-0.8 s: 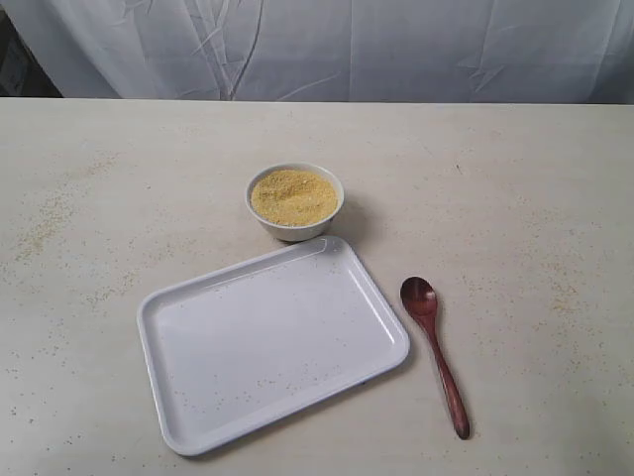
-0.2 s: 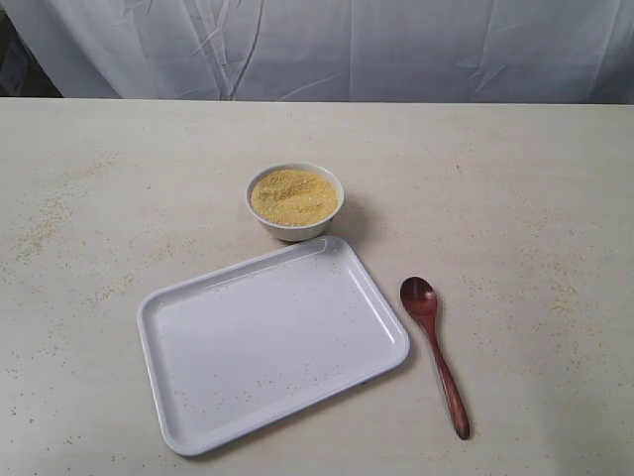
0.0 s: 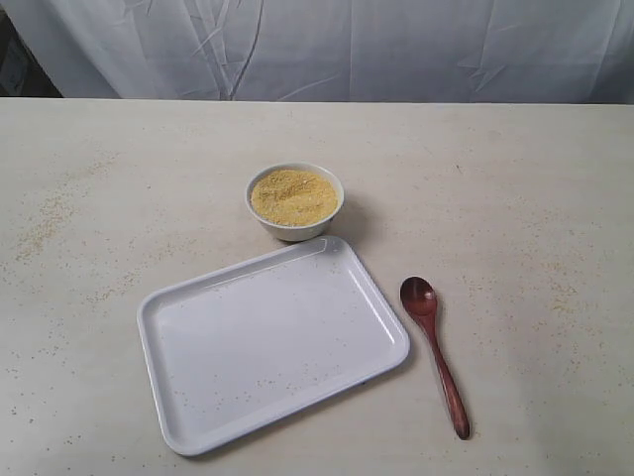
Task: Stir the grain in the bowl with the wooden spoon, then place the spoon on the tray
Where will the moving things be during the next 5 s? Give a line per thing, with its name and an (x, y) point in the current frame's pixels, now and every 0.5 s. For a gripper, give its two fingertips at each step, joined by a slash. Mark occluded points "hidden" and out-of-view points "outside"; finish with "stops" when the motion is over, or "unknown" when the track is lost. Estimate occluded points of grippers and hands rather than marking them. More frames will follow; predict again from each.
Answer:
dark red wooden spoon: (436, 354) (436, 354) (438, 353) (449, 267) (419, 158) (346, 193) (335, 201) hidden (345, 192) hidden hidden
robot's right gripper: outside (515, 263)/(517, 263) (430, 388)/(481, 368) (462, 356)/(475, 348) (411, 169)/(423, 158) (366, 206)/(370, 193) (348, 224)/(350, 210) (355, 189)/(357, 175) (382, 201)/(383, 188) (357, 223)/(358, 209) (361, 181)/(361, 167)

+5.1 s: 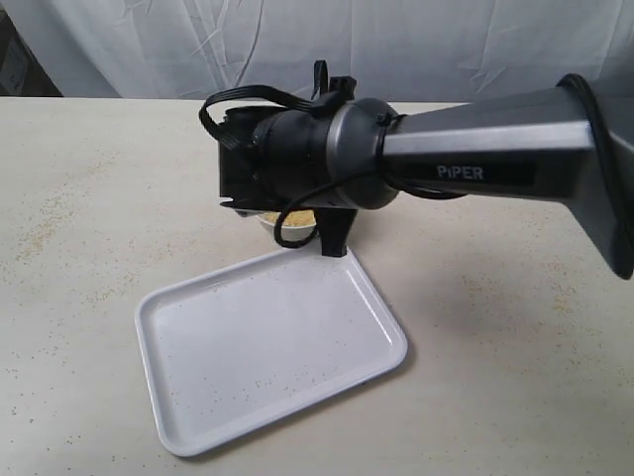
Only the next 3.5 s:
dark red wooden spoon: hidden (401, 122) (396, 224) (316, 294) (285, 316) stops
robot's right gripper: (362, 185)/(362, 170) (402, 148)/(413, 137) (411, 242)/(423, 236) (306, 343)/(315, 332) (264, 360)/(311, 305) (402, 207)/(412, 197) (540, 363)/(547, 351) outside

